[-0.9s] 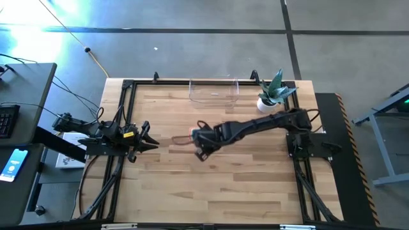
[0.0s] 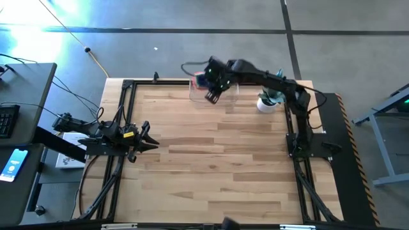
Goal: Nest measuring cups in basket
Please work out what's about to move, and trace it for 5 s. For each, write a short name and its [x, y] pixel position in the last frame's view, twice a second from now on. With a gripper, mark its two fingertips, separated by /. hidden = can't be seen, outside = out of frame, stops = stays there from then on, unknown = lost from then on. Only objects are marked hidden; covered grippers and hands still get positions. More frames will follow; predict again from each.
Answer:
nested colorful measuring cups: [204, 81] [212, 81] [215, 90] [217, 92] stops
robot's right gripper: [211, 94]/[214, 90] [220, 90]/[221, 86] [223, 99]/[224, 95] [224, 99]/[226, 94] [224, 99]/[226, 94] [223, 97]/[226, 90] [216, 91]/[219, 85] [229, 110]/[231, 103] [251, 125]/[251, 117] [256, 134]/[255, 125] [257, 135]/[256, 127]

